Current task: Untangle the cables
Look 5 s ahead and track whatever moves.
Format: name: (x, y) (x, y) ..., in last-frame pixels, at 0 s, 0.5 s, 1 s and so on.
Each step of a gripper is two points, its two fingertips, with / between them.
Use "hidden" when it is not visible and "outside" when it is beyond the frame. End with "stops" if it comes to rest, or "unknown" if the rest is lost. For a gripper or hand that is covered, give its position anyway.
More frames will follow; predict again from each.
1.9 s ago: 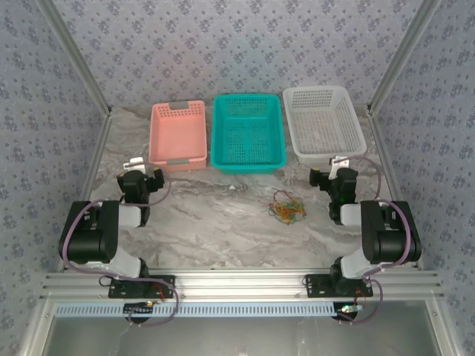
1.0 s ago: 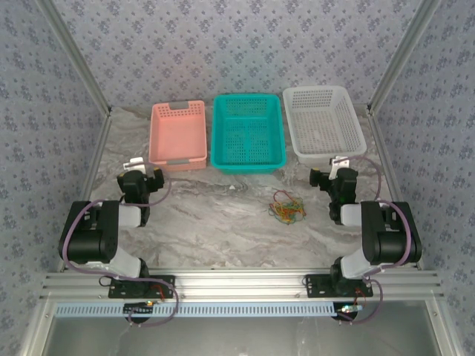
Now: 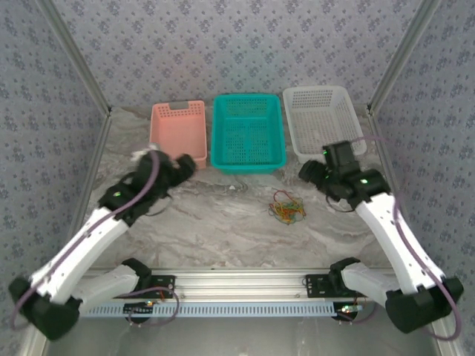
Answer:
red cable: (284, 200) (284, 200) (279, 208) (276, 209) (273, 210) (244, 204) (216, 204) (217, 209) (223, 202) (226, 191) (232, 186)
yellow cable: (286, 211) (286, 211) (283, 219) (281, 220) (280, 221) (284, 212) (291, 210) (294, 207) stops
yellow cable: (288, 212) (288, 212) (283, 219) (281, 220) (280, 221) (284, 212) (291, 210) stops
orange-red cable: (287, 209) (287, 209) (281, 218) (279, 219) (278, 221) (280, 211) (288, 207) (293, 205) stops
green cable: (288, 211) (288, 211) (282, 214) (281, 216) (280, 217) (283, 213) (289, 210) (291, 205) stops
robot's left gripper: (165, 176)/(187, 162) (246, 210)/(269, 206) (268, 211)/(284, 200) (247, 220)/(263, 211) (261, 208)/(261, 208) (218, 197)/(218, 197) (172, 204)/(172, 204) (185, 199)/(185, 199) (193, 192)/(193, 192) (197, 180)/(197, 180) (203, 174)/(203, 174)
robot's right gripper: (307, 173)/(326, 186) (292, 205)/(305, 219) (294, 214)/(294, 214) (291, 216)/(291, 216) (289, 216)/(289, 217) (295, 205)/(295, 205) (304, 201)/(304, 201) (299, 186)/(312, 192) (252, 213)/(267, 216) (248, 187)/(262, 189) (233, 172)/(245, 190)

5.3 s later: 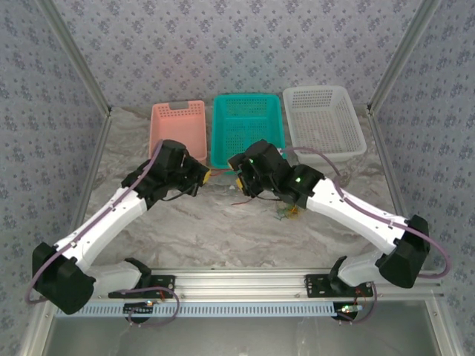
red cable: (235, 182) (240, 182) (233, 171) (244, 158) (242, 130) (248, 135) (251, 136) stops
green cable: (291, 205) (291, 205) (291, 205) (291, 205) (291, 205) (291, 205) (291, 205) (291, 206) (289, 209) (288, 211) (281, 210)
robot's left gripper: (209, 173)/(209, 173) (216, 174)/(216, 174) (205, 181)/(213, 161) (194, 193)/(205, 176) (188, 196)/(200, 180) (183, 198)/(196, 183) (184, 198)/(197, 183) (215, 200)/(227, 191) (264, 203)/(278, 200) (278, 211)/(293, 211) (267, 214)/(267, 214)
robot's right gripper: (232, 164)/(238, 179) (242, 160)/(242, 160) (244, 140)/(245, 141) (250, 120)/(251, 120) (251, 91)/(251, 91) (246, 98)/(254, 107) (268, 95)/(279, 107) (299, 180)/(313, 193) (300, 201)/(306, 208) (301, 205)/(301, 205) (303, 203)/(303, 203)

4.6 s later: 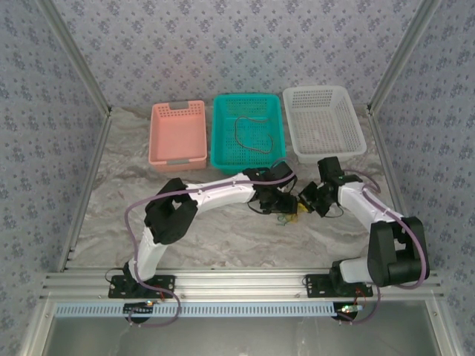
yellow cable: (292, 211) (289, 206) (304, 207) (293, 206) (266, 209) (255, 214) (251, 214) (244, 213) (238, 212) (217, 213) (205, 212)
yellow cable: (291, 211) (286, 207) (302, 208) (292, 208) (265, 212) (254, 218) (250, 219) (243, 220) (236, 221) (214, 220) (202, 218)
orange-red cable: (291, 208) (286, 203) (301, 204) (291, 203) (264, 207) (252, 211) (249, 211) (241, 211) (234, 212) (212, 210) (199, 207)
green cable: (288, 211) (280, 209) (301, 204) (292, 200) (266, 200) (254, 202) (249, 203) (240, 204) (232, 204) (209, 204) (195, 202)
robot's left gripper: (278, 211)/(292, 211) (255, 212)/(255, 212) (204, 204)/(204, 204) (194, 206)/(194, 206) (240, 202)/(255, 196) (243, 207)/(256, 204) (253, 215)/(254, 215) (235, 215)/(235, 214) (235, 215)/(236, 215) (215, 208)/(216, 208) (196, 213)/(197, 213)
robot's right gripper: (301, 205)/(301, 206) (304, 198)/(304, 198) (308, 195)/(308, 195) (308, 194)/(308, 194) (266, 190)/(267, 191) (261, 194)/(262, 194) (261, 201)/(262, 201) (263, 199)/(273, 206) (253, 210)/(258, 214) (276, 204)/(277, 204) (271, 207)/(274, 209)

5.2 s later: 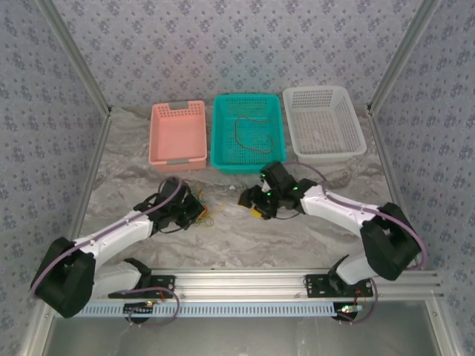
yellow cable: (206, 212) (215, 212) (225, 213) (231, 214) (235, 215) (241, 214) (253, 211) (265, 208) (282, 186) (304, 148) (306, 123)
yellow cable: (203, 217) (212, 217) (217, 217) (221, 218) (225, 218) (225, 219) (220, 219) (215, 219) (218, 218) (206, 217) (211, 216)
orange-red cable: (200, 206) (209, 206) (219, 208) (227, 211) (231, 213) (225, 215) (209, 218) (193, 220) (194, 217) (186, 211) (196, 206)
green cable: (196, 202) (206, 200) (219, 202) (228, 206) (230, 209) (224, 211) (204, 214) (184, 217) (182, 216) (175, 211) (178, 206)
robot's left gripper: (202, 211)/(203, 210) (214, 209)/(215, 208) (204, 210)/(209, 203) (204, 212)/(213, 202) (220, 217)/(233, 204) (228, 211)/(232, 206) (187, 205)/(187, 205) (165, 214)/(165, 214) (169, 212)/(169, 212) (163, 207)/(163, 207) (189, 191)/(200, 179)
robot's right gripper: (241, 204)/(252, 212) (229, 208)/(233, 211) (246, 211)/(246, 212) (257, 217)/(257, 218) (259, 216)/(260, 216) (261, 217)/(262, 217) (287, 206)/(288, 206) (330, 195)/(330, 195) (340, 173)/(340, 173) (380, 118)/(380, 119) (362, 89)/(362, 90)

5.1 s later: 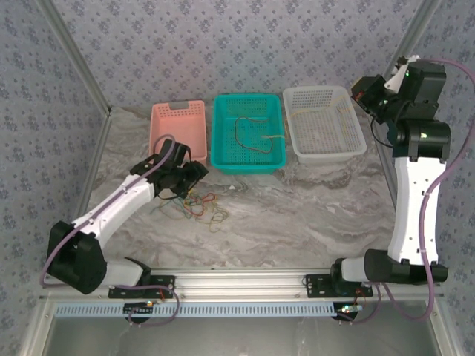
yellow cable: (306, 119) (312, 110) (314, 117) (315, 122) (314, 125) stops
yellow cable: (213, 215) (213, 215) (213, 215) (213, 215) (213, 215) (213, 215) (213, 215) (213, 215) (213, 215) (214, 217) (224, 216)
robot's left gripper: (193, 187)/(204, 174) (200, 167)/(212, 152) (223, 157)/(235, 143) (211, 167)/(223, 154) (198, 172)/(210, 158) (187, 180)/(198, 165) (176, 205)/(186, 189) (180, 216)/(191, 203) (182, 214)/(187, 209) (182, 214)/(188, 207) (184, 212)/(185, 211)
robot's right gripper: (356, 85)/(357, 85) (339, 73)/(339, 73) (344, 75)/(345, 75) (342, 89)/(342, 89) (344, 94)/(345, 94) (330, 94)/(340, 102) (314, 105)/(324, 112) (225, 202)/(238, 202) (214, 209)/(225, 209) (222, 212)/(234, 212) (226, 214)/(227, 214)

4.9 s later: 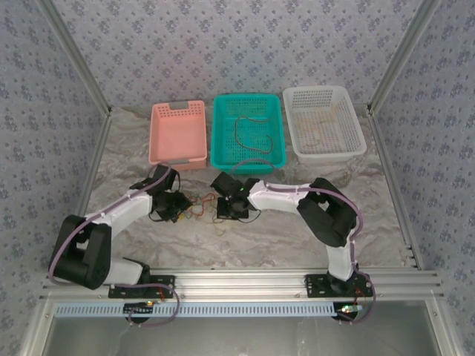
yellow cable: (216, 220) (254, 201) (293, 183) (323, 158) (333, 134) (335, 96) (327, 108) (315, 128) stops
orange-red cable: (199, 205) (198, 206) (198, 206) (200, 206) (206, 207) (213, 208) (217, 207) stops
green cable: (183, 205) (183, 204) (183, 203) (184, 203) (191, 202) (199, 203) (203, 202) (206, 200) (211, 201) stops
robot's left gripper: (182, 214)/(188, 208) (180, 214)/(180, 214) (179, 214)/(179, 214) (179, 214)/(179, 214) (187, 212)/(187, 212) (194, 213)/(194, 213) (197, 211)/(197, 211) (200, 209)/(200, 209) (202, 209)/(202, 209) stops
robot's right gripper: (226, 215)/(226, 215) (270, 192)/(270, 192) (323, 180)/(323, 181) (343, 159)/(344, 159) (354, 123)/(354, 124) (357, 75)/(358, 75) (346, 80)/(351, 84) (321, 111)/(330, 117) (240, 203)/(255, 203) (229, 200)/(237, 199) (231, 199)/(245, 195)

